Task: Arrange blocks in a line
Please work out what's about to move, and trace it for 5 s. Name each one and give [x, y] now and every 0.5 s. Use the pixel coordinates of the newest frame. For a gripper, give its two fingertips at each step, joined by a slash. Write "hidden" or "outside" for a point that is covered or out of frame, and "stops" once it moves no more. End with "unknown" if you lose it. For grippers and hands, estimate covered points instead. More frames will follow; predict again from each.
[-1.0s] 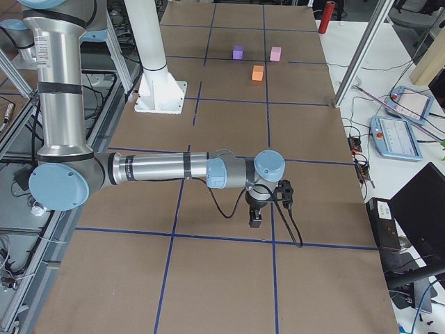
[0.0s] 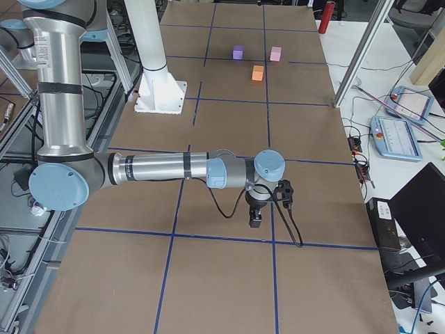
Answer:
orange block: [258, 73] [258, 73] [258, 73] [258, 73] [258, 73] [259, 72] [259, 66] [259, 54] stops
right gripper: outside outside [262, 56]/[262, 51] [259, 66]/[259, 61] [255, 75]/[256, 71] [256, 76]/[256, 71] [256, 70]/[256, 65] [255, 58]/[256, 53] [256, 53]/[257, 48] [259, 50]/[259, 45] [260, 48]/[260, 43]

